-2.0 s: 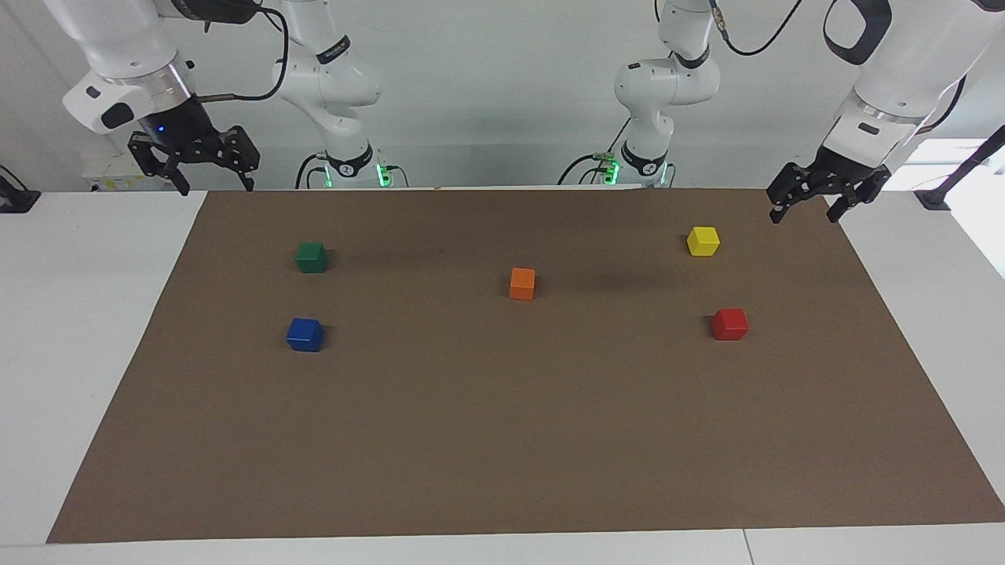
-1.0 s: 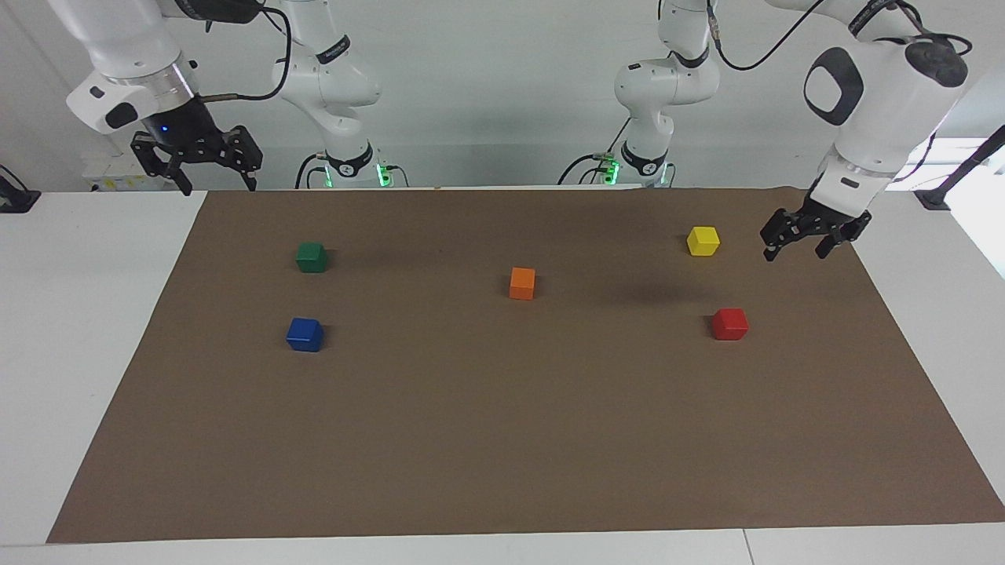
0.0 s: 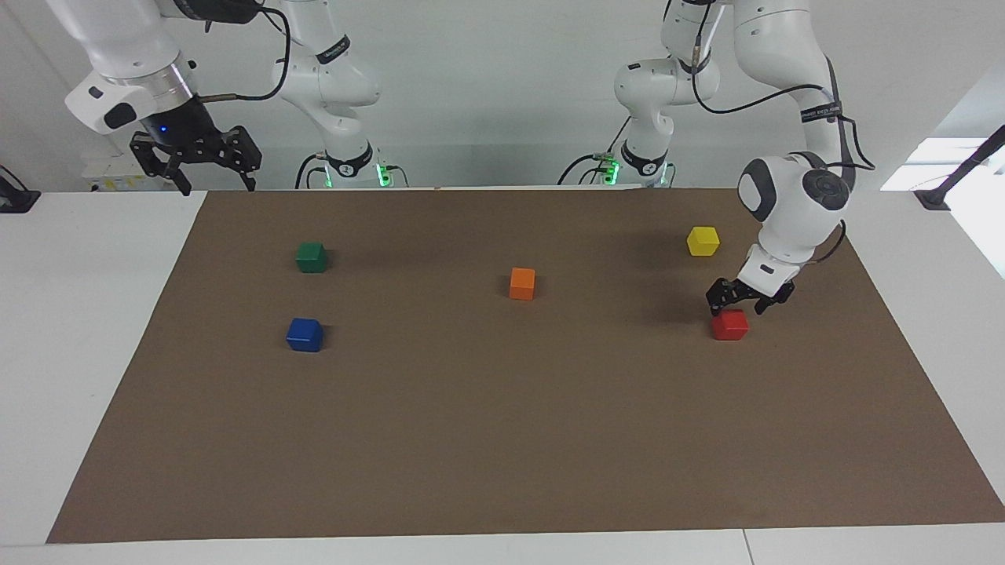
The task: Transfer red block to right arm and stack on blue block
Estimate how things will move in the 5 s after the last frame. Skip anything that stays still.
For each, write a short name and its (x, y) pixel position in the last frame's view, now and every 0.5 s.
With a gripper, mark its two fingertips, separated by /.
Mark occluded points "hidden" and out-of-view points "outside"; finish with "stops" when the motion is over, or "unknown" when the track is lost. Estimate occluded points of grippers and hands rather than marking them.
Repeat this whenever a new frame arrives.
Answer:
red block: (730, 323) (732, 325) (737, 321) (707, 258) (614, 197) (556, 178) (516, 177) (487, 176) (460, 172) (458, 186) (458, 191)
robot's left gripper: (716, 314)/(757, 312) (712, 321)/(745, 320) (722, 324)/(744, 320) (691, 261)/(711, 252) (596, 195)/(610, 182) (545, 183)/(550, 165) (504, 183)/(504, 163) (478, 185)/(476, 166) (448, 177)/(447, 159) (452, 197)/(449, 178) (450, 201)/(448, 183)
robot's right gripper: (190, 190)/(250, 187) (189, 190)/(248, 187) (207, 194)/(264, 189) (271, 224)/(312, 205) (326, 241)/(345, 209) (361, 231)/(360, 194) (401, 224)/(377, 189) (433, 204)/(400, 171) (466, 204)/(431, 172) (476, 201)/(441, 169) (478, 195)/(456, 175)

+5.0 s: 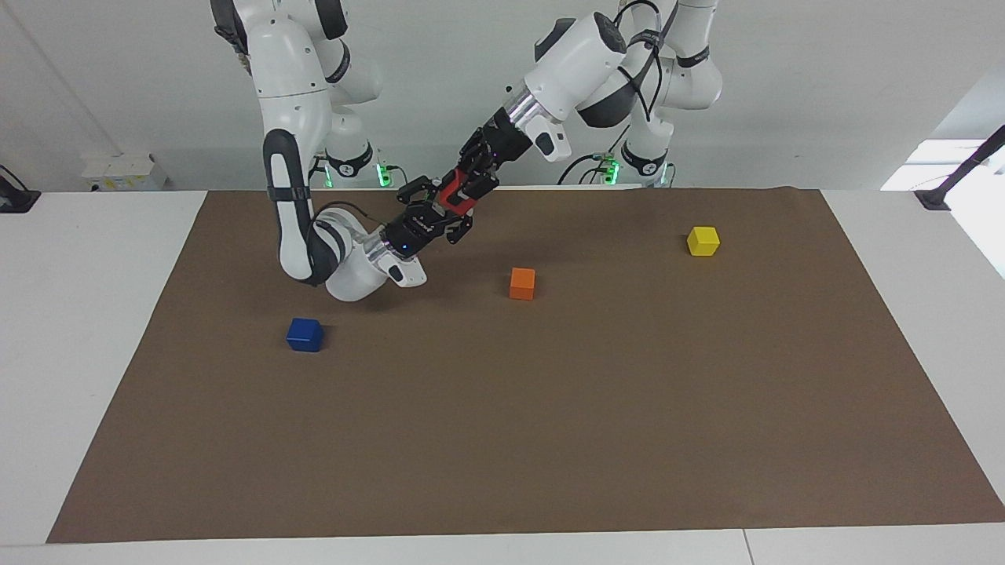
red block: (458, 191) (460, 193) (464, 197) (458, 218) (424, 246) (366, 262) (317, 277) (302, 302) (295, 312) stops
robot's left gripper: (450, 201)/(448, 183) (480, 206)/(475, 176) (624, 229)/(613, 195) (750, 244)/(748, 219) (778, 233)/(814, 216) (788, 213)/(841, 206) (761, 222)/(813, 217) (776, 225)/(825, 221) (779, 235)/(828, 231) (784, 232)/(835, 229) (781, 226)/(833, 224)
robot's right gripper: (478, 195)/(456, 175) (480, 196)/(459, 176) (483, 200)/(462, 179) (478, 223)/(467, 198) (436, 256)/(442, 231) (360, 272)/(382, 257) (303, 283)/(332, 278) (290, 307)/(318, 305) (282, 315)/(310, 315) (284, 323)/(311, 323) (269, 320)/(308, 321)

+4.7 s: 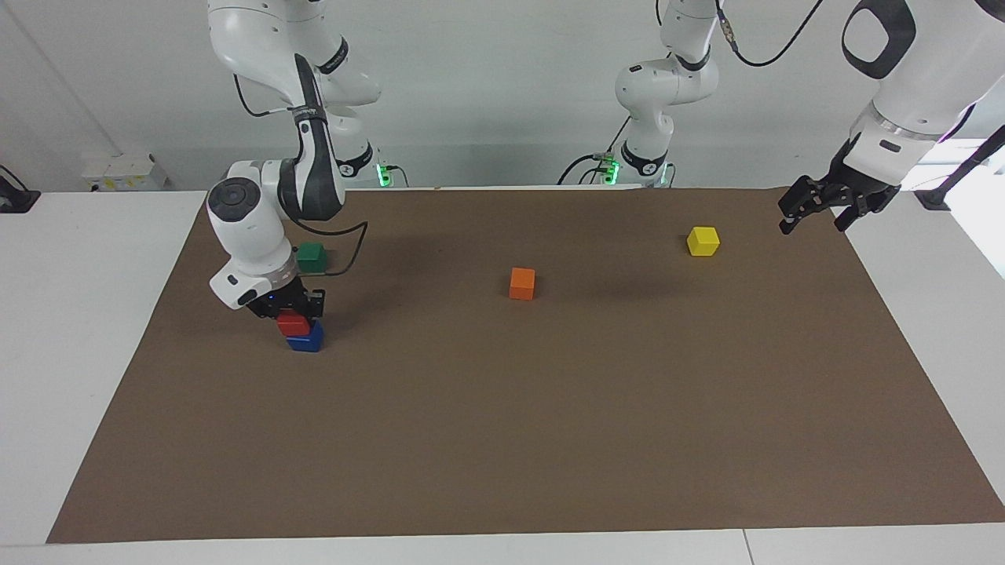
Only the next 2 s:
robot's left gripper: (788, 229)/(839, 226) (778, 216)/(831, 214) (770, 204)/(823, 202) stops
robot's right gripper: (283, 323)/(310, 323) (263, 317)/(308, 318) (251, 296)/(301, 297) (230, 254)/(287, 254) (219, 209)/(277, 210)

